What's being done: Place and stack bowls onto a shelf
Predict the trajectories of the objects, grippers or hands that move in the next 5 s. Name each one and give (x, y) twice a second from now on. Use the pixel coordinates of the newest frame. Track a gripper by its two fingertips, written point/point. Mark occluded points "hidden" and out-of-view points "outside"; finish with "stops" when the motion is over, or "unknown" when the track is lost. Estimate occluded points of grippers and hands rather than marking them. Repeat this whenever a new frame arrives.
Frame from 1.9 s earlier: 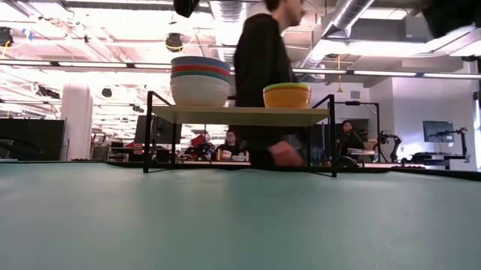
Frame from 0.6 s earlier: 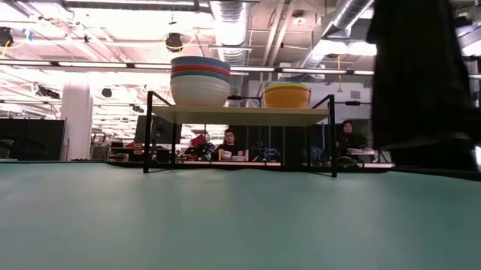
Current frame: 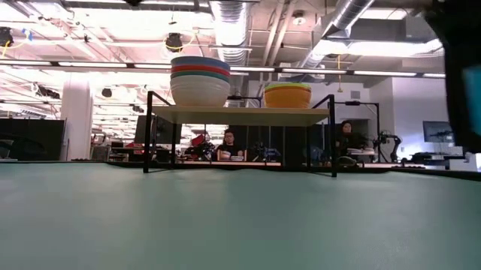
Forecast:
translucent teal bowl: (479, 100) (375, 27) (334, 15) (318, 14) (311, 30) (307, 40) (304, 43) (300, 46) (298, 45) (292, 46) (286, 54)
robot's left gripper: outside outside outside outside outside (290, 16)/(294, 10) (283, 23)/(286, 21) (281, 25)/(282, 25) (275, 31)/(278, 29) (274, 32)/(274, 32) (261, 39)/(261, 39)
robot's right gripper: outside (378, 51)/(379, 52) (329, 28)/(330, 29) (322, 21)/(322, 22) (319, 40)/(320, 40) (314, 48)/(315, 48) (305, 43)/(305, 43) (300, 40)/(301, 40) (297, 37)/(298, 37) (293, 34)/(294, 34) (308, 47)/(314, 45)

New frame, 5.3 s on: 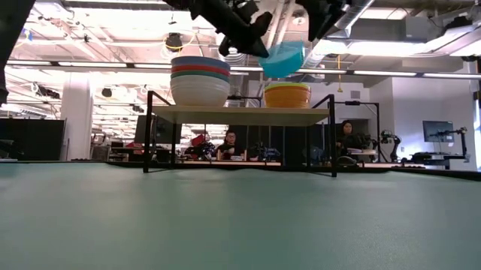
translucent teal bowl: (283, 59) (287, 73) (287, 87) stops
robot's left gripper: (267, 46)/(267, 46) (275, 60)/(275, 60) (270, 63)/(274, 62) (271, 29)/(276, 26) outside outside (259, 21)/(259, 21) outside outside outside (136, 5)/(136, 5)
robot's right gripper: (312, 42)/(320, 40) (325, 20)/(334, 21) (327, 19)/(336, 20) (328, 23)/(338, 26) outside/(341, 8) outside (350, 7)/(350, 10) outside outside outside (410, 5)/(410, 5)

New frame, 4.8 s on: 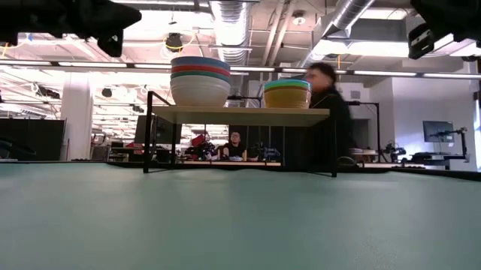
robot's left gripper: (146, 4)/(146, 4) (126, 13)/(126, 13) (116, 18)/(116, 18) (115, 27)/(115, 27) (119, 34)/(119, 34) (119, 45)/(119, 45) (115, 56)/(115, 56) (116, 59)/(116, 59) stops
robot's right gripper: (412, 0)/(412, 0) (410, 4)/(409, 4) (405, 10)/(405, 10) (395, 32)/(394, 32) (390, 36)/(390, 37) (394, 38)/(394, 38) (396, 58)/(395, 58) (398, 61)/(397, 62) (402, 60)/(400, 61) stops

